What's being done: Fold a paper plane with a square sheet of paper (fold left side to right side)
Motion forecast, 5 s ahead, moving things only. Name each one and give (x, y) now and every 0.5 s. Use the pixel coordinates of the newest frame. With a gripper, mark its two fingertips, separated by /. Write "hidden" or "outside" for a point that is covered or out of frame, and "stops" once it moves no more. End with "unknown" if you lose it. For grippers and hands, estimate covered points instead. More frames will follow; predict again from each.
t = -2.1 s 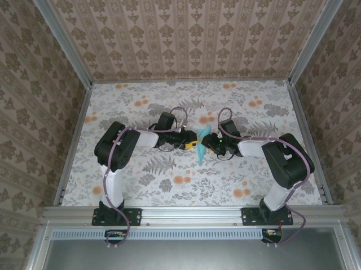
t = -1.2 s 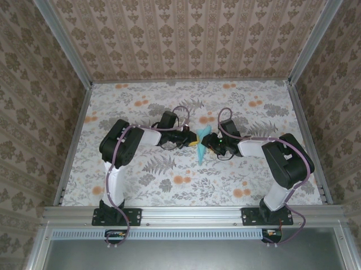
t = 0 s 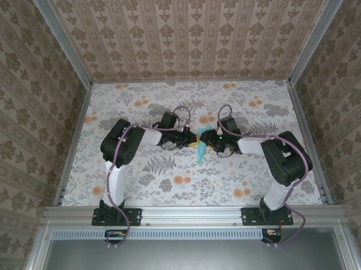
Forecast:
robot's right gripper: (201, 139)/(207, 144) (200, 139)/(206, 144) (199, 140)/(206, 145) (199, 140)/(206, 145) (198, 139)/(205, 144) (199, 138)/(207, 143) (203, 134)/(211, 140) stops

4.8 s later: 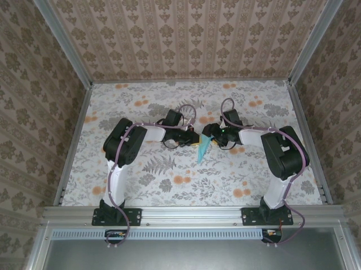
robot's right gripper: (203, 134)/(211, 140) (203, 134)/(211, 140) (203, 134)/(211, 140) (203, 134)/(211, 140) (203, 134)/(211, 140) (203, 134)/(211, 140) (202, 133)/(210, 139) (204, 133)/(212, 139) (200, 127)/(209, 133) (201, 131)/(209, 136) (202, 132)/(210, 137)

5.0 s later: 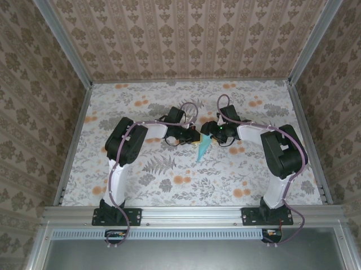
robot's left gripper: (201, 141)/(201, 141) (201, 142)/(201, 141) (190, 142)/(193, 140) (201, 147)/(203, 146) (205, 149)/(208, 148) (201, 153)/(205, 152) (200, 154)/(204, 153) (199, 155)/(203, 155) stops
robot's right gripper: (202, 132)/(210, 137) (203, 135)/(211, 140) (203, 135)/(212, 140) (203, 135)/(212, 140) (203, 135)/(212, 140) (203, 135)/(212, 140) (203, 135)/(212, 140) (203, 135)/(212, 140) (206, 128)/(212, 132) (203, 145)/(205, 146) (203, 147)/(204, 148)

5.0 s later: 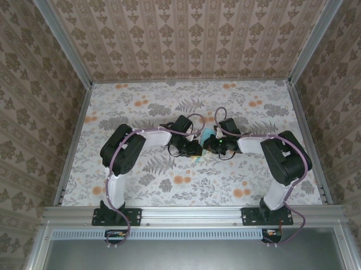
robot's right gripper: (203, 147)/(204, 148) (205, 144)/(206, 145) (206, 142)/(207, 143) (209, 136)/(210, 137) (213, 132)/(214, 132) (219, 124)/(220, 125) (217, 126)/(219, 126) (205, 143)/(206, 144) stops

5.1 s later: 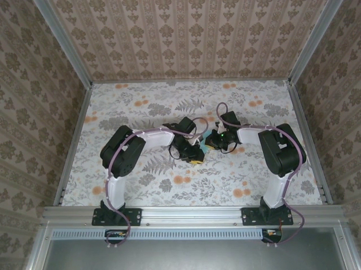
turquoise paper plane: (207, 141) (207, 141) (207, 141) (207, 141) (207, 141) (207, 141) (207, 141) (207, 141) (207, 141) (206, 142) (199, 140)
robot's left gripper: (200, 163)/(203, 163) (199, 163)/(202, 162) (199, 164)/(202, 163) (199, 164)/(202, 164) (194, 170)/(197, 170) (201, 158)/(204, 157) (200, 162)/(203, 161) (197, 166)/(199, 166) (192, 157)/(196, 157) (170, 136)/(181, 135) (163, 135)/(175, 132)
robot's right gripper: (206, 145)/(207, 146) (206, 145)/(207, 146) (206, 145)/(207, 146) (206, 145)/(207, 146) (206, 145)/(207, 146) (206, 145)/(207, 146) (206, 145)/(207, 146) (206, 145)/(207, 146) (206, 134)/(211, 136) (205, 139)/(215, 143) (204, 144)/(205, 144)

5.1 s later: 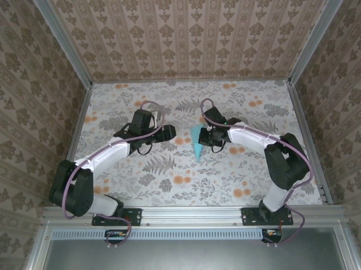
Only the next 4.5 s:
turquoise paper plane: (197, 140) (195, 149) (195, 151) (195, 151) (194, 152) (194, 147) (197, 138) (200, 129) stops
robot's left gripper: (162, 134)/(174, 132) (156, 131)/(169, 128) (152, 131)/(166, 127) (146, 130)/(162, 125) (144, 129)/(160, 124) (143, 130)/(159, 124) (142, 128)/(158, 123) (143, 128)/(159, 124) stops
robot's right gripper: (202, 142)/(202, 142) (198, 152)/(198, 152) (206, 154)/(210, 155) (195, 160)/(203, 160) (195, 162)/(200, 161) (195, 161)/(198, 161) (199, 138)/(200, 138) (201, 137)/(203, 137) (200, 138)/(204, 138) (200, 135)/(205, 135)

